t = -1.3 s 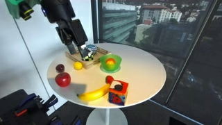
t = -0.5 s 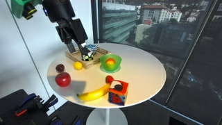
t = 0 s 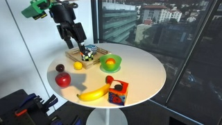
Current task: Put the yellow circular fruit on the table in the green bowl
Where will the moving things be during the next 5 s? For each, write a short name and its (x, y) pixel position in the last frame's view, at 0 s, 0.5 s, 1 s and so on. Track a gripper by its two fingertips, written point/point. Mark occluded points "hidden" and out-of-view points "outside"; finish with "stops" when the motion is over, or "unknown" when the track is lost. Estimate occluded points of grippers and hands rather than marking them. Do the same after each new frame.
gripper: (83, 52)/(72, 49) (80, 52)/(70, 48) (78, 51)/(70, 46) (78, 52)/(69, 47) (76, 55)/(67, 51) (76, 57)/(68, 53) (77, 59)/(69, 55) (78, 62)/(70, 58) (80, 63)/(72, 59) (82, 64)/(74, 60) (82, 65)/(75, 62)

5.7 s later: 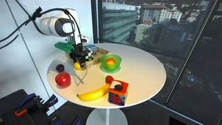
yellow lemon: (78, 66) (77, 63) (76, 60) (82, 56) (91, 54) (99, 53) (104, 54) (106, 56) (105, 60) stops
gripper: (82, 67)/(76, 65) (80, 66)/(75, 63) (79, 62)/(73, 59) (86, 58)/(80, 55) (94, 56)/(89, 52) (102, 55)/(97, 51) (108, 56)/(103, 53) (112, 57)/(105, 54) (108, 57)/(101, 53) (100, 55)/(92, 51) (92, 50)/(83, 46)

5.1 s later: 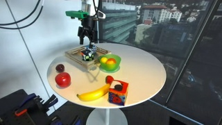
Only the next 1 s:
gripper: (91, 49)/(82, 45) (85, 41)/(76, 38) (82, 36)/(73, 33)

